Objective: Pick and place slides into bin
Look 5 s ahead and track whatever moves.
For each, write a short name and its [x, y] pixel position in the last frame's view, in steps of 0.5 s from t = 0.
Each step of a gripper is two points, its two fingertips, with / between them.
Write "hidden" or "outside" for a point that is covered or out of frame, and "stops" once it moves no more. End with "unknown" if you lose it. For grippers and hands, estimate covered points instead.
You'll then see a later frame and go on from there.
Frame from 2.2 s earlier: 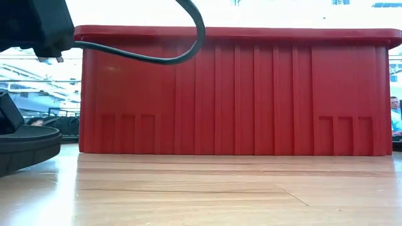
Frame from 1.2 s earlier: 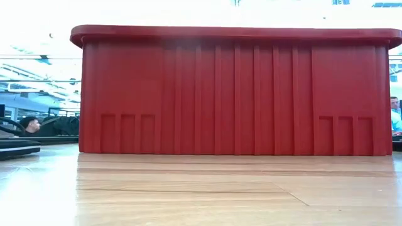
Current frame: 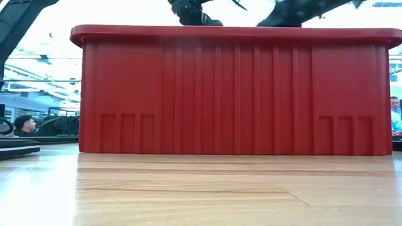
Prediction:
plain black slide sandal: [212, 31] [218, 27] [223, 24] [225, 16] [226, 13] [224, 16] [222, 23] [223, 25] [225, 28] [228, 28] [229, 27]
left gripper: [210, 35]/[202, 36] [215, 32]/[207, 34] [220, 30]/[212, 32] [227, 23]/[218, 25] [233, 17]/[224, 19] [230, 19]/[222, 21] [222, 25]/[214, 28] [221, 27]/[213, 30] [224, 29]/[216, 31] stops
right gripper: [247, 41]/[258, 48] [246, 29]/[250, 29] [244, 16]/[242, 9] [242, 9]/[240, 0] [245, 4]/[247, 0] [248, 2]/[251, 0] [249, 5]/[252, 0] [245, 11]/[250, 7] [236, 21]/[247, 24] [231, 26]/[245, 34] [227, 25]/[242, 34]

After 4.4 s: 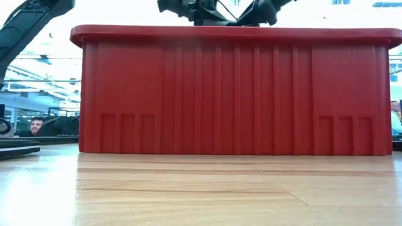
plain black slide sandal: [227, 29] [230, 27] [228, 27] [229, 28] [249, 30] [267, 34] hidden hidden hidden hidden hidden
left gripper: [226, 30]/[218, 32] [227, 28]/[219, 30] [223, 28]/[214, 31] [221, 18]/[204, 29] outside outside outside outside outside outside outside
right gripper: [231, 27]/[245, 34] [229, 24]/[243, 33] [221, 28]/[235, 34] [226, 30]/[236, 35] [246, 33]/[255, 36] [262, 38]/[270, 41] [271, 57]/[279, 59] [270, 75]/[278, 76] [270, 83]/[278, 85] [267, 90]/[276, 91] [264, 95]/[272, 96]

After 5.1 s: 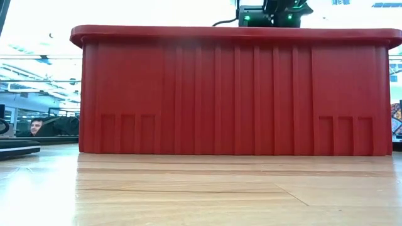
right gripper: [263, 95]/[271, 97] [258, 95]/[266, 96] [255, 89]/[263, 90] [256, 85]/[264, 87] [258, 94]/[266, 95] [256, 101]/[264, 102] [253, 106]/[261, 108] [250, 110]/[259, 111] [248, 109]/[257, 110] [247, 109]/[259, 110] [247, 107]/[265, 108]

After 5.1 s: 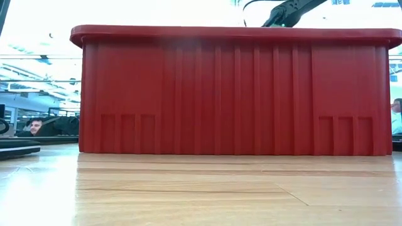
right gripper: [247, 106]/[266, 107] [247, 107]/[269, 109] [245, 105]/[266, 106] [242, 102]/[264, 104] [240, 100]/[261, 101] [247, 76]/[268, 78] [250, 19]/[263, 24] [262, 10]/[271, 12] [277, 14]/[281, 13] [296, 15]/[301, 13] [299, 5]/[305, 5]

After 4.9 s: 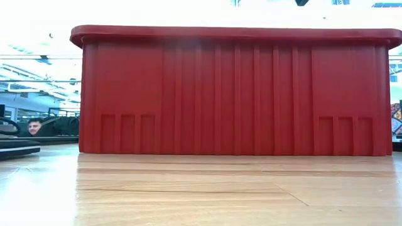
black slide sandal with white stripe: [10, 148] [10, 148] [10, 148] [10, 148] [10, 148] [10, 148] [10, 148] [14, 149] [33, 132] hidden hidden

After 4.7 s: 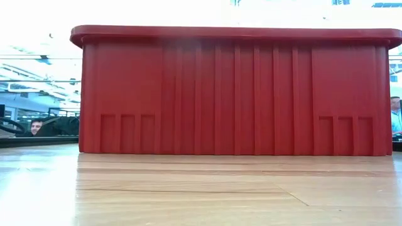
left gripper: outside outside [182, 59]/[173, 60] [188, 83]/[179, 84] [193, 106]/[185, 107] [197, 107]/[188, 109] [200, 105]/[190, 106] [202, 105]/[187, 106] [205, 105]/[184, 106] [208, 103]/[184, 104] [210, 98]/[187, 99]

